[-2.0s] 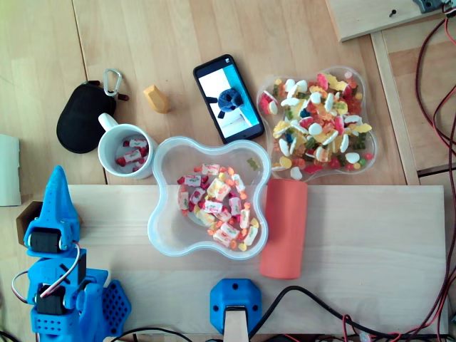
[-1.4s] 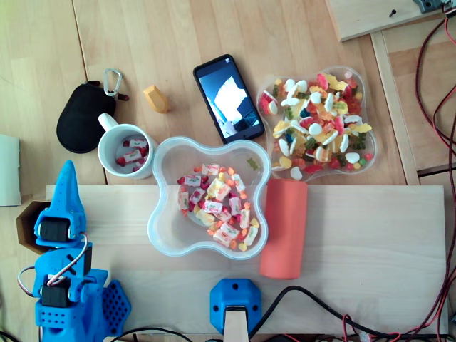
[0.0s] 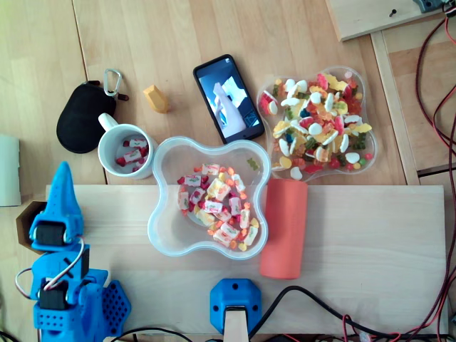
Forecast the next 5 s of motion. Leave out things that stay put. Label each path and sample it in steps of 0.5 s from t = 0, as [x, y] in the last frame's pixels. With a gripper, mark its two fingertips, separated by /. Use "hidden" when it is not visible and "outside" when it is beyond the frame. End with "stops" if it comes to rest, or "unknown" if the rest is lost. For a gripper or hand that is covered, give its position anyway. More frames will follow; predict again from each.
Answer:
gripper: [61, 163]/[61, 163] [52, 134]/[51, 133] [145, 142]/[145, 141] [194, 170]/[194, 168] [194, 180]/[199, 163] [195, 189]/[198, 179] [202, 206]/[205, 198] [201, 208]/[204, 200] [205, 204]/[209, 196] [209, 211]/[218, 192] [209, 218]/[219, 199]

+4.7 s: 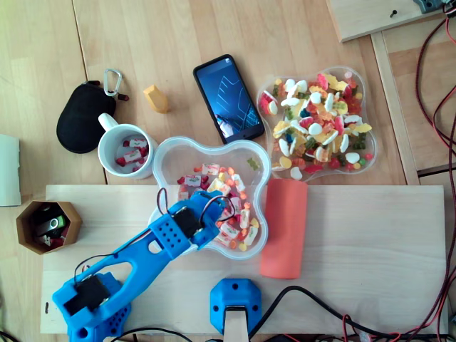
gripper: [211, 215]/[221, 197] [210, 218]/[220, 199] [210, 218]/[213, 213] [210, 218]/[211, 216] [193, 230]/[204, 210] [188, 234]/[199, 213] [189, 232]/[203, 213] [185, 224]/[201, 206] [188, 209]/[204, 191] [184, 214]/[199, 196] [182, 217]/[197, 199]

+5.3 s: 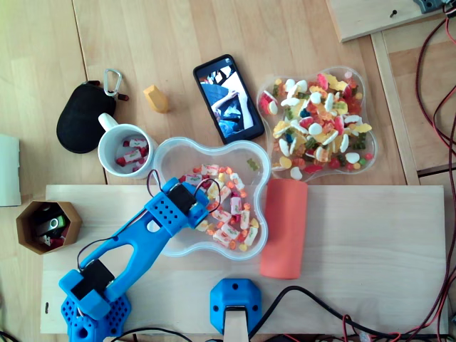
gripper: [182, 217]/[197, 199] [192, 208]/[206, 189] [195, 211]/[209, 193] [194, 212]/[209, 194] [192, 212]/[205, 196] [188, 215]/[193, 209] [188, 215]/[191, 211] [188, 215]/[190, 212] [188, 215]/[190, 212] [192, 211]/[194, 208] [204, 198]/[206, 196]

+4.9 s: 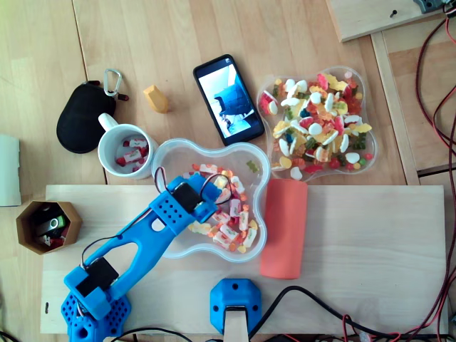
white candy with red wrapper ends: hidden [212, 202] [170, 149] [145, 148] [125, 149] [126, 153] [126, 153] [134, 160] stops
gripper: [201, 201]/[203, 199] [205, 191]/[207, 188] [163, 141]/[165, 138] [115, 130]/[116, 126] [118, 151]/[119, 148] [118, 154]/[119, 151] [116, 153]/[118, 148] [111, 149]/[116, 133] outside [24, 251]/[16, 247] [68, 173]/[64, 165]

